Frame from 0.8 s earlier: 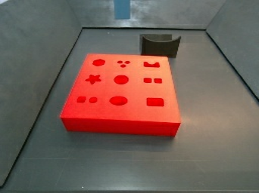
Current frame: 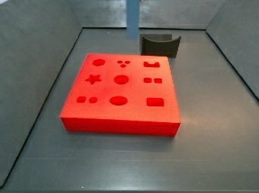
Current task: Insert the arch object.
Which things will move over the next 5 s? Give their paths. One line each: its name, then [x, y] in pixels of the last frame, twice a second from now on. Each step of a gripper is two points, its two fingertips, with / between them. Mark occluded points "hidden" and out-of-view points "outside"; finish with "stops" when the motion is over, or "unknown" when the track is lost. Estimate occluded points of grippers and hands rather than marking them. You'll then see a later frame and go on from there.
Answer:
blue arch peg: [133, 15] [144, 23] [154, 31] [152, 35] [152, 37] [154, 37] [156, 40] [156, 43] [154, 46] [154, 48] [154, 48]
gripper: [146, 3]/[126, 3] [155, 26]/[139, 25] [165, 26]/[150, 24] [160, 34]/[149, 29] [157, 37]/[150, 31] [156, 38]/[153, 31] [156, 38]/[156, 31] [156, 44]/[156, 37] [155, 46]/[155, 39] stops

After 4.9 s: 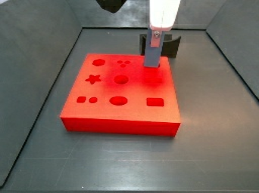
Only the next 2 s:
blue arch peg: [154, 48] [154, 50] [153, 53] [152, 60] [151, 66]
gripper: [154, 47]/[154, 41] [155, 48]/[153, 41] [154, 51]/[153, 44] [152, 61]/[152, 54] [150, 66]/[150, 58]

